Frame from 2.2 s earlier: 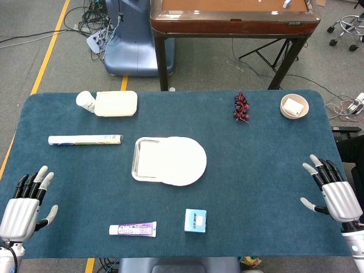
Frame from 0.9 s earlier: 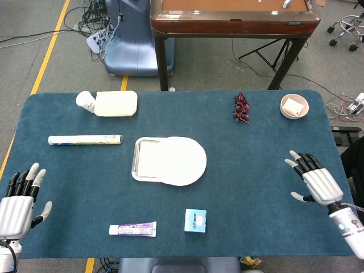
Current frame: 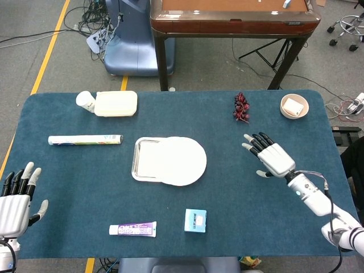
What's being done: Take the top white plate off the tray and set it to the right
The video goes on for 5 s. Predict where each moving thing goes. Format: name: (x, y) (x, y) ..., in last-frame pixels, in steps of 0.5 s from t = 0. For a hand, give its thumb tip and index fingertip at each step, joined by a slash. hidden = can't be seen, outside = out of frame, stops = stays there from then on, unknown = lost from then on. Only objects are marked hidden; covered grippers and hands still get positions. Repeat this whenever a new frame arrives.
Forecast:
white round plate: (181, 161) (181, 161) (181, 161) (181, 161) (181, 161) (181, 161) (181, 161) (180, 161) (179, 160) (176, 159) (174, 159)
left hand: (45, 201)/(39, 169) (45, 201)/(38, 168) (44, 200)/(37, 168) (43, 200)/(35, 168) stops
right hand: (257, 172)/(243, 144) (238, 168)/(221, 143) (225, 167)/(207, 146) (214, 166)/(197, 148) (209, 165)/(193, 149) (206, 165)/(190, 149) (204, 164)/(188, 148) (202, 163)/(187, 148) (201, 162)/(188, 149) (198, 160)/(187, 150) (196, 158)/(187, 151)

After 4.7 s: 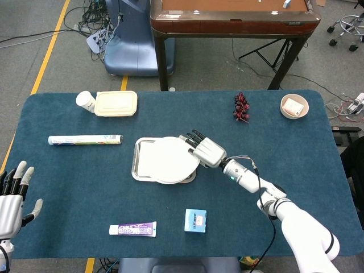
white round plate: (175, 159) (173, 159) (172, 156) (161, 151) (155, 147) (170, 142) (194, 137) (216, 130) (229, 124) (228, 128) (227, 138)
right hand: (197, 159)/(187, 151) (196, 158)/(187, 151) (195, 155)/(187, 148) (180, 147)/(173, 140) (171, 143)/(164, 137) (179, 135)/(172, 128) (202, 128)/(195, 119) (226, 122)/(221, 113) (241, 116)/(236, 106) (238, 120)/(234, 110) (236, 130)/(232, 121)

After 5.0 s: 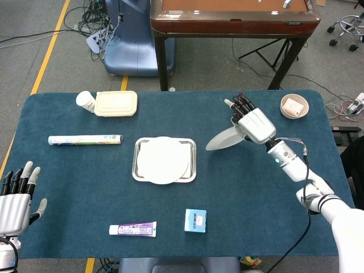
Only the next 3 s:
white round plate: (227, 138) (227, 140) (229, 145) (234, 154) (238, 163) stops
left hand: (45, 200)/(39, 168) (45, 199)/(38, 167) (45, 198)/(38, 167) (45, 198)/(39, 167) (46, 200)/(40, 168) (49, 201)/(43, 169) (51, 202)/(46, 170)
right hand: (236, 130)/(232, 121) (238, 135)/(231, 124) (242, 143)/(232, 129) (252, 158)/(239, 141) (261, 175)/(247, 156) (274, 179)/(264, 157) (292, 179)/(287, 154)

